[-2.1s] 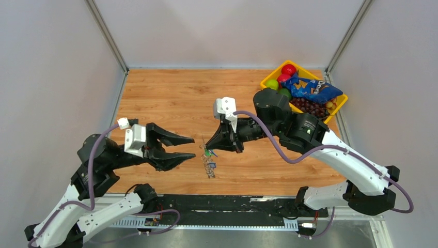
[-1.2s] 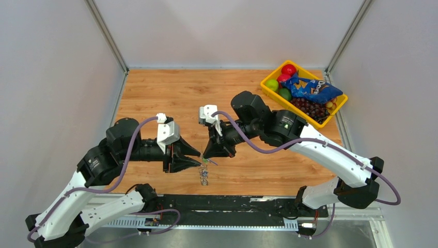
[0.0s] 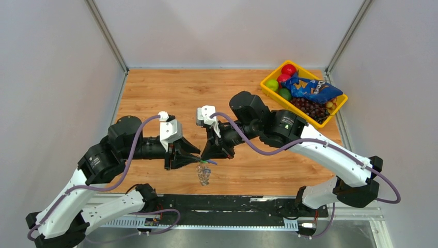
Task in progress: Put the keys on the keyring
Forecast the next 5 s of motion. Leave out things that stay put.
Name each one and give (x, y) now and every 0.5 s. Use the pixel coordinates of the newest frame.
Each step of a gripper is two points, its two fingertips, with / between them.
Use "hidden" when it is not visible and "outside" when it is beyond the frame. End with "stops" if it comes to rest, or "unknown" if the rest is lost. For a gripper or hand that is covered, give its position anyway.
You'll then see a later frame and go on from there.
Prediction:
metal keyring with tagged keys: (203, 172) (203, 172) (203, 172) (204, 171) (201, 166) (205, 155) (202, 154) (198, 155) stops
robot's left gripper: (200, 152)/(201, 159) (201, 156)/(201, 156) (201, 155)/(202, 157) (202, 155)/(202, 155) (201, 149)/(201, 149) (200, 141)/(200, 141) (196, 139)/(196, 139) (194, 138)/(194, 138) (194, 137)/(194, 137) (194, 137)/(194, 137) (190, 133)/(190, 133)
robot's right gripper: (202, 157)/(202, 157) (202, 158)/(202, 158) (202, 157)/(202, 157) (203, 157)/(203, 157) (211, 153)/(211, 143) (208, 143)/(210, 136) (204, 140)/(205, 134) (199, 141)/(200, 136) (199, 138)/(199, 138) (200, 140)/(200, 140) (205, 141)/(205, 141)

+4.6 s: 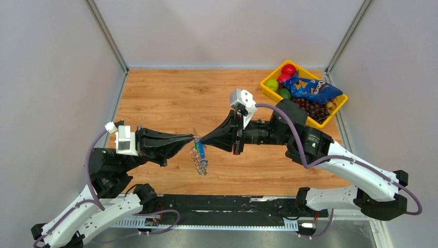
metal keyring with tagged keys: (199, 153) (196, 153) (199, 151) (199, 151) (196, 154) (196, 154) (192, 155) (196, 147) (194, 154) (191, 155) (188, 154)
robot's right gripper: (201, 140)/(201, 140) (205, 142)/(206, 139) (201, 138)/(201, 131) (196, 136)/(196, 133) (198, 137)/(198, 137) (200, 140)/(200, 140) (197, 144)/(197, 141) (202, 141)/(203, 134) (197, 140)/(197, 133) (194, 142)/(195, 136) (190, 142)/(191, 136)

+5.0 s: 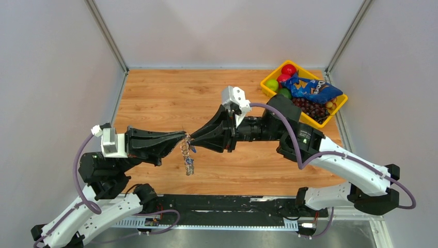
metal keyring with tagged keys: (188, 153) (190, 158) (192, 162) (197, 169) (208, 175) (209, 177) (210, 176) (206, 176) (206, 176) (209, 174) (206, 165)
robot's left gripper: (185, 132)/(185, 132) (184, 132)/(184, 132) (183, 133)/(183, 133) (180, 137)/(181, 146) (201, 150)/(202, 160) (204, 159)/(204, 168) (203, 155)/(203, 164) (203, 155)/(204, 163) (204, 159)/(204, 159) (206, 157)/(206, 157) (202, 145)/(202, 145)
robot's right gripper: (190, 142)/(190, 136) (187, 140)/(187, 137) (185, 139)/(185, 139) (196, 154)/(196, 154) (209, 165)/(209, 165) (208, 164)/(208, 164) (207, 163)/(207, 163) (205, 162)/(205, 162) (205, 162)/(205, 162) (207, 162)/(207, 159) (225, 150)/(225, 135)

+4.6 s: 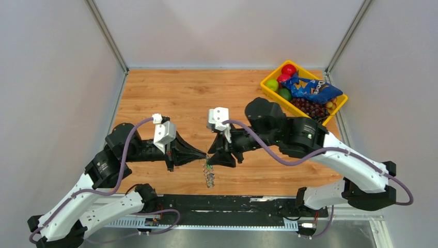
metal keyring with tagged keys: (209, 171) (206, 163) (203, 155) (201, 153) (200, 155) (199, 154) (200, 153) (198, 151) stops
robot's left gripper: (206, 155)/(206, 155) (199, 142)/(199, 142) (194, 134)/(194, 134) (192, 133)/(192, 133) (190, 133)/(190, 133) (189, 134)/(189, 134) (189, 132)/(189, 132) (189, 131)/(189, 131) (188, 131)/(188, 131) stops
robot's right gripper: (208, 162)/(208, 153) (223, 147)/(224, 134) (211, 137)/(212, 133) (200, 138)/(200, 135) (199, 139)/(199, 137) (193, 141)/(193, 140) (203, 140)/(203, 136) (198, 137)/(198, 133) (195, 136)/(195, 132) stops

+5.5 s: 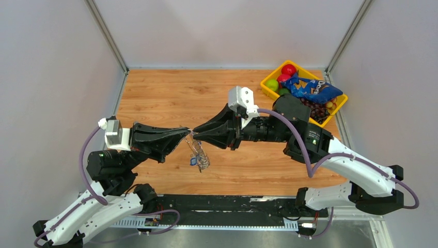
metal keyring with tagged keys: (197, 151) (196, 149) (197, 150) (200, 155) (207, 168) stops
robot's left gripper: (188, 128)/(188, 128) (188, 129)/(188, 129) (188, 129)/(188, 129) (186, 132)/(187, 141) (191, 143)/(192, 157) (201, 151)/(202, 163) (201, 156)/(202, 163) (202, 160)/(202, 160) (204, 157)/(204, 159) (205, 150)/(205, 157) (204, 152)/(204, 158)
robot's right gripper: (193, 135)/(193, 131) (193, 134)/(194, 129) (193, 132)/(193, 132) (196, 139)/(196, 139) (203, 158)/(203, 158) (205, 163)/(205, 163) (202, 161)/(202, 161) (202, 160)/(202, 160) stops

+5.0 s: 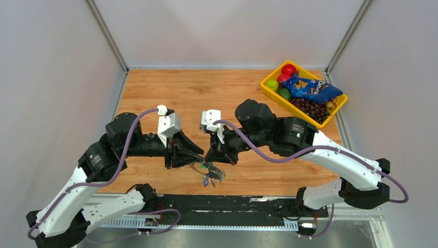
metal keyring with tagged keys: (208, 171) (208, 170) (208, 170) (210, 170) (212, 165) (212, 161) (203, 165) (205, 156) (205, 161) (193, 183) (190, 188)
robot's left gripper: (204, 152)/(204, 158) (203, 154)/(203, 159) (204, 154)/(204, 157) (204, 155)/(204, 155) (204, 150)/(204, 150) (195, 147)/(195, 147) (197, 139)/(197, 139) (202, 136)/(202, 136) (202, 137)/(202, 137) (200, 137)/(200, 137) (195, 126)/(199, 131)
robot's right gripper: (206, 159)/(206, 159) (205, 158)/(205, 158) (205, 158)/(205, 158) (205, 157)/(205, 157) (213, 152)/(214, 143) (214, 149)/(216, 139) (204, 160)/(205, 150) (207, 151)/(209, 140) (211, 143)/(214, 132) (207, 150)/(210, 136) (205, 157)/(210, 145)

